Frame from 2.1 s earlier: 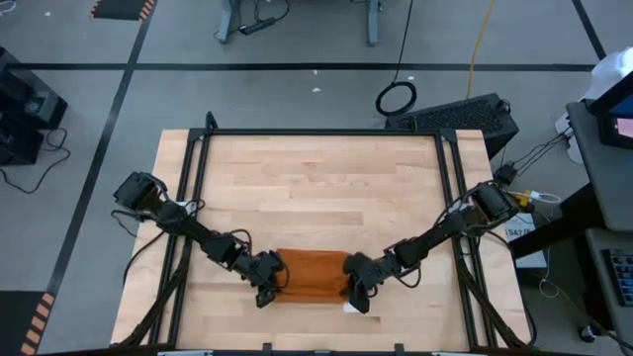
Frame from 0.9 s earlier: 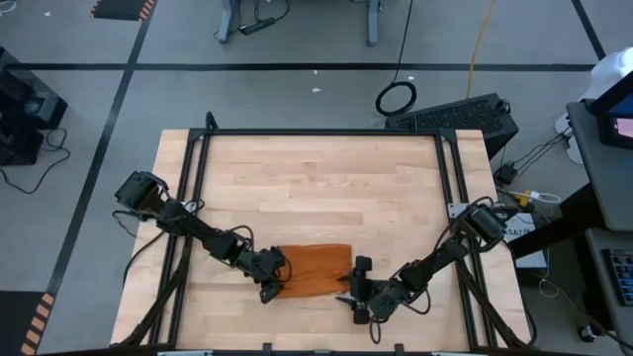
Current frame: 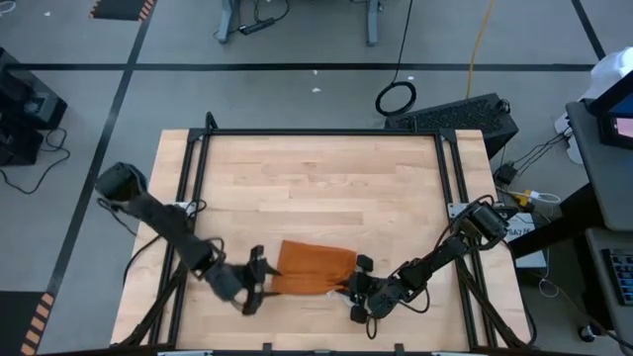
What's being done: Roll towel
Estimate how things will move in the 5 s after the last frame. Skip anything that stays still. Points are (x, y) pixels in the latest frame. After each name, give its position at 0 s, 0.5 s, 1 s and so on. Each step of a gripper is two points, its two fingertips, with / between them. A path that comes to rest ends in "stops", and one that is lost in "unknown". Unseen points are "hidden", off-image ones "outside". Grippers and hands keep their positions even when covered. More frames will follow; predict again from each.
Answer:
orange towel: (314, 269) (314, 270) (315, 270) (314, 270) (314, 270) (315, 271) (313, 286) stops
robot's left gripper: (283, 275)/(281, 293) (284, 279)/(281, 304) (286, 278)/(285, 296) (280, 280)/(278, 309) (281, 278)/(281, 301) (285, 281)/(285, 290) (277, 313)/(276, 316) (278, 305)/(278, 308) (279, 304)/(279, 306) (279, 304)/(279, 306) (279, 299)/(279, 305)
robot's right gripper: (340, 290)/(341, 286) (340, 289)/(341, 286) (340, 289)/(341, 286) (340, 289)/(341, 286) (340, 289)/(341, 285) (340, 289)/(341, 286) (342, 311)/(342, 308) (343, 313)/(342, 306) (344, 324)/(341, 308) (336, 305)/(337, 294) (334, 308)/(334, 307)

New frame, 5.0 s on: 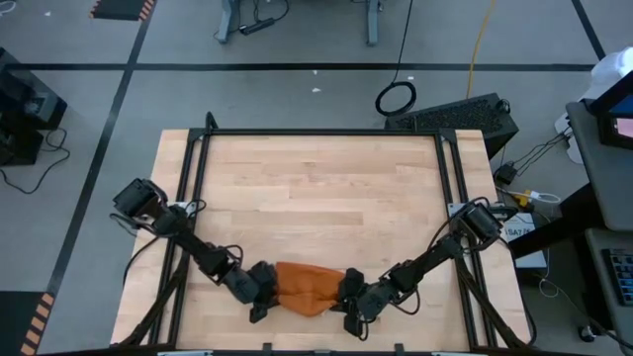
robot's left gripper: (279, 299)/(279, 305) (272, 293)/(271, 308) (285, 308)/(282, 327) (287, 292)/(286, 310) (290, 307)/(290, 308) (296, 310)/(296, 311) (294, 310)/(294, 310) (291, 308)/(291, 309) (291, 306)/(291, 308) (283, 301)/(283, 318) (275, 302)/(271, 324)
robot's right gripper: (334, 308)/(334, 307) (334, 307)/(334, 306) (330, 302)/(330, 301) (330, 302)/(330, 302) (336, 306)/(336, 305) (352, 323)/(350, 307) (341, 313)/(340, 299) (335, 306)/(333, 293) (332, 303)/(331, 293) (333, 300)/(333, 298) (327, 297)/(327, 297)

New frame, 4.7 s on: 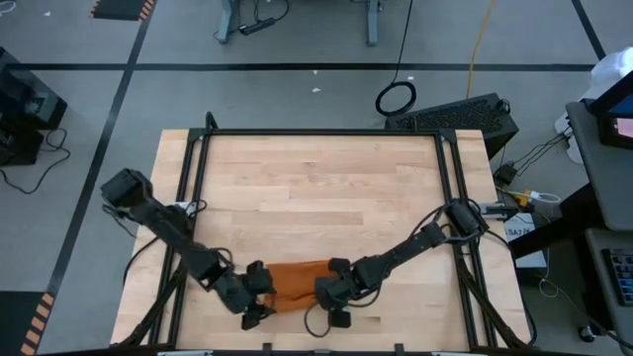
orange towel: (300, 286) (296, 282) (297, 278) (300, 278) (300, 279) (297, 281) (295, 279) (294, 274) stops
robot's left gripper: (276, 296)/(275, 315) (277, 303)/(275, 324) (279, 296)/(279, 300) (280, 300)/(280, 302) (279, 302)/(279, 303) (277, 295)/(278, 307) (273, 295)/(271, 315) (281, 302)/(280, 317) (279, 294)/(278, 309) (277, 282)/(277, 297) (274, 280)/(275, 290)
robot's right gripper: (332, 298)/(332, 298) (325, 294)/(325, 293) (327, 295)/(327, 294) (331, 300)/(328, 289) (328, 297)/(326, 283) (329, 295)/(329, 294) (328, 291)/(328, 290) (325, 284)/(325, 283) stops

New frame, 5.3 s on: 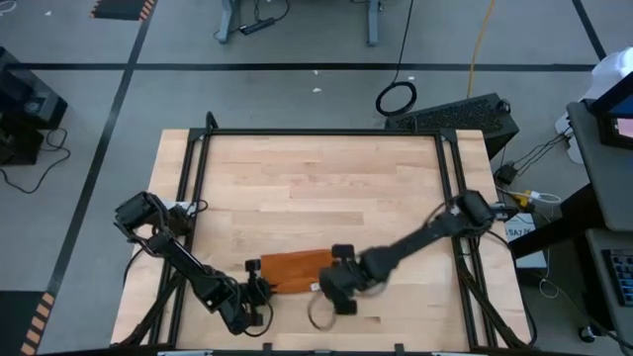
orange towel: (297, 271) (298, 269) (300, 267) (300, 265) (299, 264) (296, 276) (294, 292) stops
robot's left gripper: (273, 286)/(273, 288) (273, 291)/(273, 293) (278, 288)/(278, 289) (279, 287)/(279, 288) (278, 288)/(278, 289) (275, 297)/(274, 299) (271, 303)/(269, 319) (272, 307)/(270, 329) (280, 297)/(279, 315) (278, 306)/(278, 307) (276, 309)/(276, 310)
robot's right gripper: (333, 288)/(333, 278) (325, 309)/(324, 292) (325, 287)/(324, 271) (325, 280)/(324, 269) (325, 275)/(323, 260) (324, 282)/(324, 279) (329, 303)/(329, 303) (328, 300)/(328, 299) (327, 299)/(327, 298) (326, 298)/(326, 294) (329, 311)/(327, 296)

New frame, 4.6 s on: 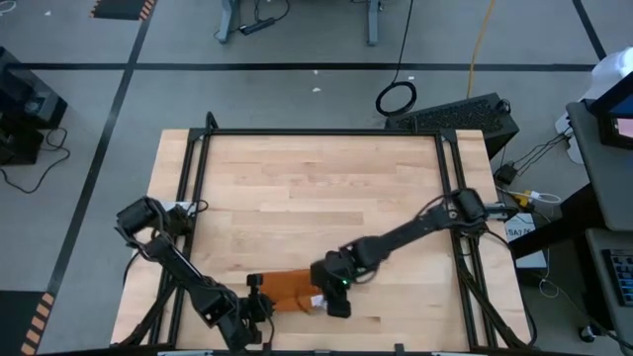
robot's left gripper: (277, 306)/(277, 308) (277, 308)/(277, 309) (278, 304)/(278, 306) (278, 304)/(278, 306) (280, 301)/(280, 304) (271, 296)/(272, 316) (278, 308)/(277, 330) (277, 295)/(277, 313) (271, 300)/(271, 302) (271, 302)/(271, 304) (277, 296)/(277, 298)
robot's right gripper: (328, 301)/(327, 294) (328, 312)/(327, 296) (327, 305)/(325, 289) (326, 302)/(322, 284) (325, 298)/(325, 293) (329, 305)/(329, 304) (324, 297)/(325, 296) (325, 298)/(325, 296) (329, 304)/(329, 297) (323, 320)/(321, 303) (325, 303)/(324, 286)

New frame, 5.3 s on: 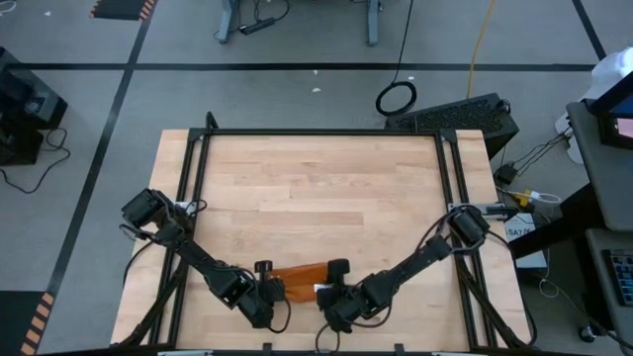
robot's left gripper: (279, 294)/(279, 296) (280, 287)/(280, 295) (277, 287)/(278, 305) (277, 281)/(277, 289) (276, 289)/(276, 291) (279, 282)/(279, 284) (279, 282)/(279, 283) (279, 277)/(280, 286) (280, 287)/(279, 303) (278, 287)/(277, 296) (275, 297)/(275, 298)
robot's right gripper: (324, 298)/(323, 283) (324, 292)/(324, 290) (323, 287)/(324, 286) (324, 289)/(324, 288) (330, 295)/(330, 284) (329, 302)/(328, 283) (328, 288)/(329, 273) (330, 289)/(330, 288) (322, 288)/(322, 287) (323, 289)/(323, 288) (332, 288)/(331, 279)

